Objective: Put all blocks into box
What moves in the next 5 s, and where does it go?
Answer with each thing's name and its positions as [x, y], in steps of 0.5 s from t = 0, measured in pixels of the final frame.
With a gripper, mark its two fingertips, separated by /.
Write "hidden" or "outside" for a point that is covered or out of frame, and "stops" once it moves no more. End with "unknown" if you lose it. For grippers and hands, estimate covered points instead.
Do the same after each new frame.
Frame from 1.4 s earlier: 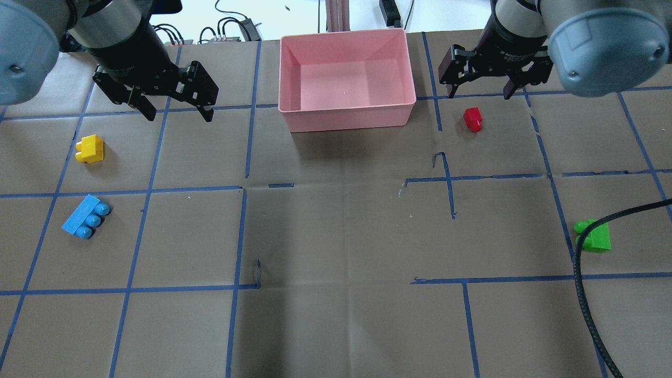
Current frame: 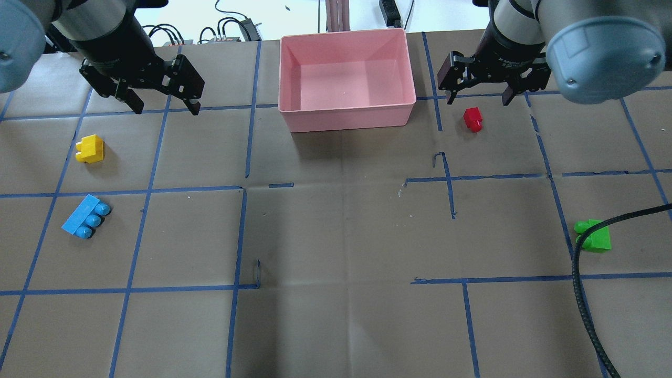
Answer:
robot's left gripper: [122, 111]/[171, 112] [21, 126]/[63, 134] outside/[11, 172] [17, 169]/[44, 188] [51, 175]/[78, 191] [77, 187]/[102, 200] [85, 197]/[110, 210] [84, 203]/[107, 217] [84, 208]/[104, 221] [86, 208]/[102, 218] [83, 207]/[98, 217]
robot's right gripper: [450, 106]/[501, 107] [459, 109]/[510, 108] [481, 107]/[535, 102] [518, 108]/[571, 99] [539, 130]/[585, 122] [566, 171]/[611, 167] [570, 204]/[613, 204] [583, 220]/[627, 223] [580, 227]/[623, 231] [580, 232]/[623, 235] [577, 235]/[619, 239]

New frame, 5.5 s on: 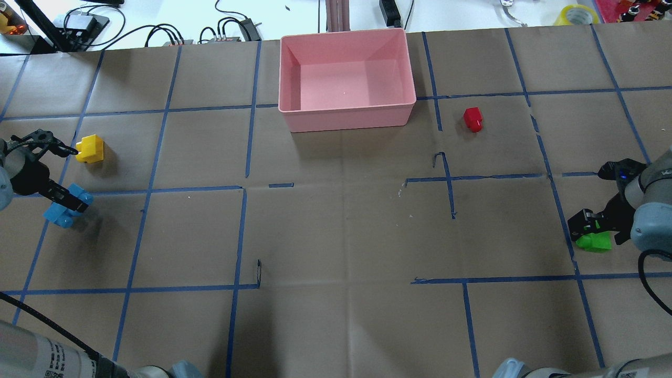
blue block: [68, 206] [47, 152] [97, 114] [187, 84] [278, 55] [314, 66] [311, 71] [306, 75] stops
green block: [593, 235] [593, 235] [596, 234] [600, 233] [603, 231] [605, 231] [609, 215] [597, 190] [511, 137] [426, 85] [365, 79]
robot's left gripper: [71, 199]/[87, 208] [37, 150]/[58, 156] [80, 94]/[106, 95] [174, 54]/[202, 50] [269, 50]/[294, 44] [303, 62]/[326, 56] [303, 65]/[329, 58] [282, 45]/[318, 36] [209, 25]/[250, 16] [110, 36]/[151, 28] [35, 70]/[75, 59]
robot's right gripper: [574, 237]/[616, 241] [571, 242]/[612, 245] [572, 242]/[611, 245] [584, 243]/[597, 244] [591, 239]/[600, 240] [598, 234]/[604, 235] [610, 221]/[612, 221] [579, 167]/[581, 168] [478, 109]/[479, 109] [400, 63]/[401, 63] [367, 59]/[382, 62]

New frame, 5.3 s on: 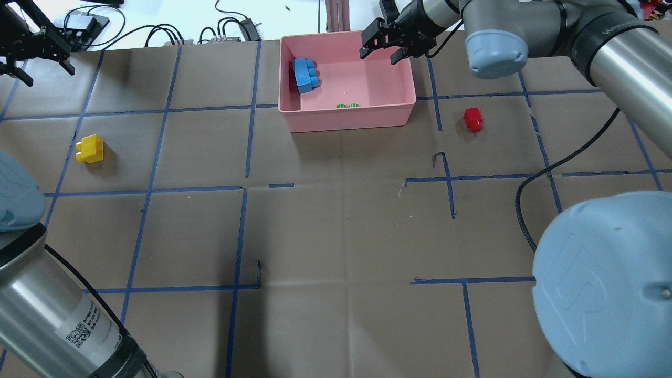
yellow block: [90, 149] [90, 149] [90, 149] [90, 149] [90, 149] [90, 149] [85, 144] [61, 118] [81, 78] [153, 32] [264, 42]
red block: [474, 119] [474, 119] [474, 119] [474, 119] [474, 119] [474, 121] [474, 120] [477, 110] [472, 93] [449, 74] [370, 87]
robot's left gripper: [34, 87]/[72, 76] [44, 118]/[79, 107] [59, 139]/[93, 128] [70, 149]/[102, 139] [78, 158]/[110, 148] [81, 159]/[109, 150] [81, 154]/[102, 148] [48, 120]/[72, 115] [73, 63]/[99, 60] [178, 38]/[204, 35] [254, 50]/[278, 44]
robot's right gripper: [363, 55]/[392, 61] [419, 60]/[456, 56] [460, 84]/[497, 74] [464, 111]/[501, 106] [461, 119]/[496, 115] [459, 119]/[490, 115] [465, 132]/[480, 130] [471, 118]/[484, 116] [472, 90]/[486, 88] [422, 84]/[433, 85] [358, 91]/[368, 96]

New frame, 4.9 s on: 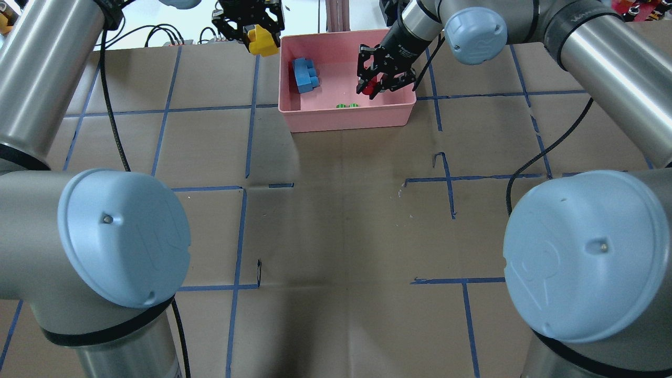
yellow block: [261, 41] [282, 49] [297, 54] [318, 85] [328, 104] stops
red block: [372, 85] [353, 99] [377, 89] [386, 85] stops
robot's left gripper: [249, 48]/[273, 43] [274, 57]/[296, 51] [296, 64]/[318, 58] [293, 63]/[323, 54] [246, 47]/[283, 38] [189, 71]/[233, 67] [152, 100]/[202, 103] [146, 106]/[198, 109] [147, 110]/[199, 111] stops
robot's right gripper: [362, 91]/[373, 96] [343, 85]/[365, 97] [347, 81]/[380, 96] [402, 64]/[440, 71] [431, 61]/[476, 65] [435, 124]/[484, 128] [436, 148]/[492, 145] [446, 136]/[506, 131] [456, 150]/[516, 147] [467, 151]/[527, 148] [468, 152]/[528, 149]

